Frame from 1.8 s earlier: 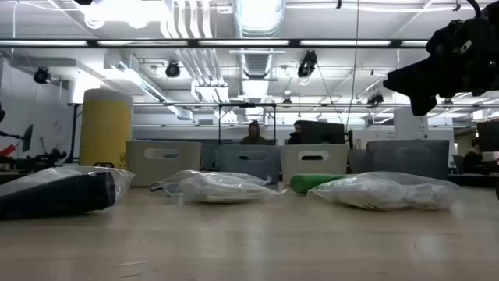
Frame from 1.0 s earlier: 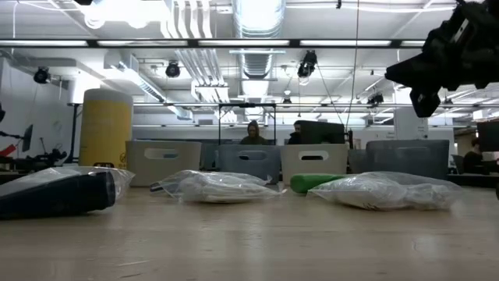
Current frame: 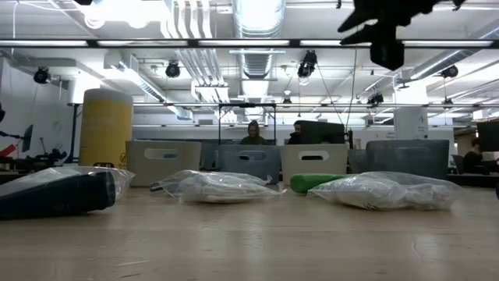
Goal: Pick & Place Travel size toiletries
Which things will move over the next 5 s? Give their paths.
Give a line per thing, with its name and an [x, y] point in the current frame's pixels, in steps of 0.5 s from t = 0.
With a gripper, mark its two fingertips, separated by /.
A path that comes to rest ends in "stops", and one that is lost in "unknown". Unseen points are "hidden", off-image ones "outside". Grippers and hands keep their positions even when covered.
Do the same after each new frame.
robot's right gripper: [341, 30]/[342, 41] outside outside outside/[488, 29] outside/[454, 55] outside/[450, 110] outside outside outside outside outside/[487, 138]

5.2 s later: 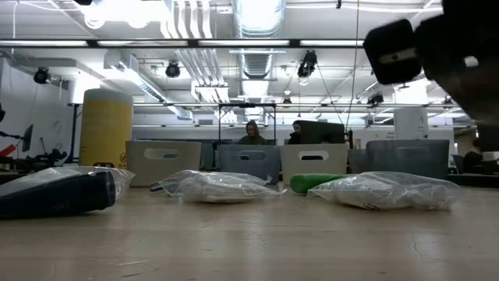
small dark toiletry item: hidden hidden hidden [314, 17] [322, 60] [352, 87] [386, 125] [407, 150] [409, 155] hidden hidden
robot's right gripper: [497, 81]/[458, 87] outside outside [327, 32]/[325, 39] [328, 64]/[330, 69] [358, 90]/[362, 96] [388, 124]/[394, 127] [395, 159]/[402, 160] [388, 165]/[400, 167] [378, 149]/[397, 153] [378, 112]/[394, 118]

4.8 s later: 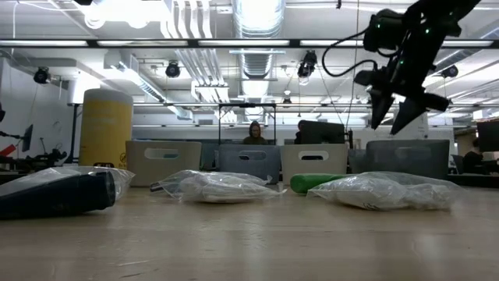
clear bag of white toiletries: [385, 191] [385, 191] [385, 191] [385, 191] [385, 191] [385, 191] [385, 191] [382, 190] [384, 185] [385, 180] [359, 123]
robot's right gripper: [374, 127]/[392, 133] [378, 92]/[390, 100] [362, 73]/[369, 81] [320, 79]/[320, 84] [323, 95]/[320, 96] [373, 122]/[352, 126] [396, 141]/[355, 146] [387, 199]/[342, 191] [384, 198]/[350, 194] [375, 176]/[358, 176] [335, 103]/[331, 105]

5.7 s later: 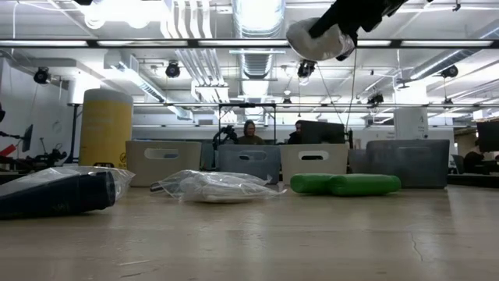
clear bag of white toiletries: [320, 40] [309, 56] [307, 92] [315, 118] hidden hidden hidden hidden hidden hidden hidden
robot's right gripper: [314, 34]/[312, 39] [303, 51]/[302, 54] [298, 90]/[299, 92] [309, 114]/[311, 116] [309, 148]/[311, 148] [309, 160]/[314, 161] [307, 158]/[317, 161] [306, 134]/[318, 140] [306, 107]/[317, 116] [309, 97]/[317, 106] [319, 84]/[321, 96]

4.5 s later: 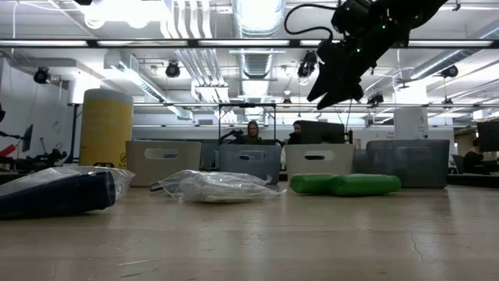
robot's right gripper: [309, 98]/[317, 107] [318, 85]/[320, 96] [332, 74]/[327, 89] [373, 96]/[356, 106] [386, 137]/[365, 143] [397, 143]/[368, 149] [406, 153]/[376, 157] [402, 141]/[376, 146] [383, 84]/[365, 100] [393, 82]/[371, 97] [391, 79]/[374, 89]

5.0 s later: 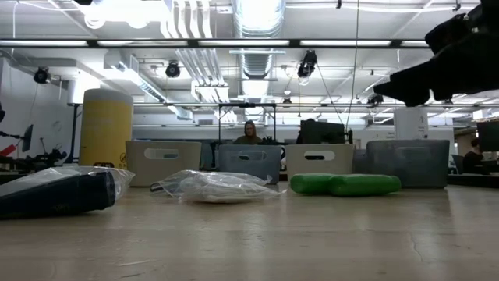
clear bag with printed white packet: [64, 186] [64, 186] [64, 186] [64, 186] [64, 186] [64, 186] [64, 186] [64, 186] [57, 183] [55, 180] [85, 116]
robot's left gripper: outside outside outside outside outside [117, 55]/[106, 49] [110, 100]/[89, 95] [89, 147]/[32, 143] [88, 190]/[28, 193] [67, 185]/[54, 186] [78, 128]/[78, 128]
robot's right gripper: [391, 79]/[374, 89] [402, 65]/[382, 80] [399, 79]/[381, 88] [398, 79]/[382, 90] [397, 80]/[383, 90] [396, 81]/[383, 89] [396, 80]/[383, 90] stops

